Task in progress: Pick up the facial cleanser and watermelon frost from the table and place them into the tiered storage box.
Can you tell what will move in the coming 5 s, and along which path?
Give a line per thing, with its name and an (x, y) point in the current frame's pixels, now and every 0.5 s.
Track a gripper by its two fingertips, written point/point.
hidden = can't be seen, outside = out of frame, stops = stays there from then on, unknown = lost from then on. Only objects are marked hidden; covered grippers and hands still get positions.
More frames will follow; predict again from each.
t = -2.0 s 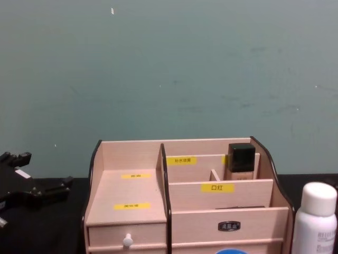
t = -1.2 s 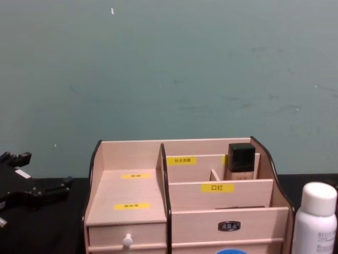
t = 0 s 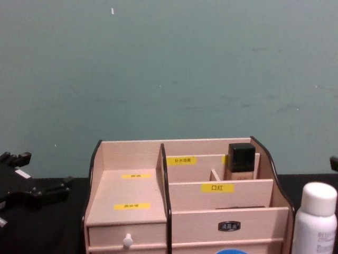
robot's right gripper: (335, 167)/outside (326, 126)/outside (313, 155)/outside (313, 205)/outside (308, 234)/outside (298, 240)/(332, 216) (285, 235)/(318, 212) (278, 233)/(310, 210) (280, 231)/(309, 211) (285, 227)/(304, 213) (288, 226)/(307, 213)

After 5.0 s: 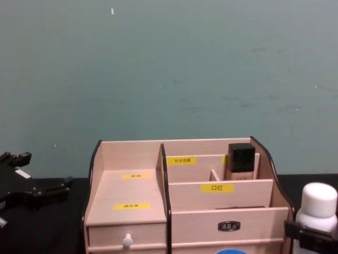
white spray bottle: (315, 240) (318, 212) (286, 148) (243, 126) (226, 126) (209, 126) (198, 129) (197, 140) (196, 151) (196, 156) (196, 161)
robot's right gripper: (288, 226)/(307, 213) (292, 196)/(312, 183) (261, 133)/(280, 121) (220, 110)/(238, 100) (189, 109)/(208, 100) (179, 108)/(196, 99) (177, 113)/(195, 104) (176, 124)/(193, 116) (175, 139)/(192, 131) (175, 141)/(192, 133) (171, 143)/(197, 130)

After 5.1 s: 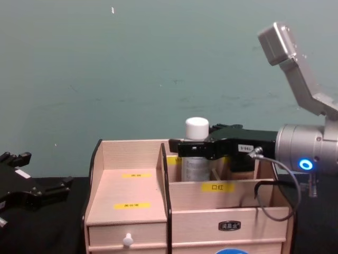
robot's right gripper: (171, 142)/(199, 129) (179, 135)/(210, 118) (206, 150)/(241, 129) (217, 226)/(254, 198) outside outside outside/(258, 251) outside/(252, 250) outside outside outside

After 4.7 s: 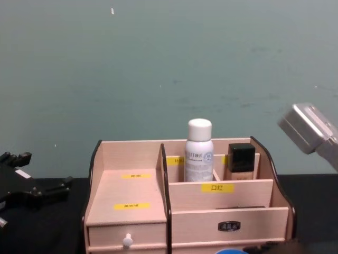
clear jar with blue lid: (230, 253) (228, 253) (225, 253) (207, 251) (168, 219) (152, 197) (142, 179) (140, 178) (138, 178) (136, 182) (136, 182)
robot's right gripper: outside outside outside outside/(220, 236) (149, 207)/(177, 188) (121, 192)/(149, 174) (125, 170)/(151, 156) (126, 165)/(151, 152) (121, 168)/(146, 155) (118, 170)/(150, 154) (122, 152)/(156, 134)

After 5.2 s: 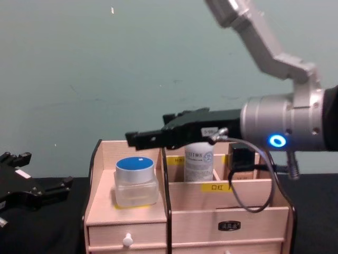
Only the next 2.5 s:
robot's right gripper: (129, 136)/(165, 118) (188, 98)/(228, 81) (292, 88)/(337, 71) outside outside outside

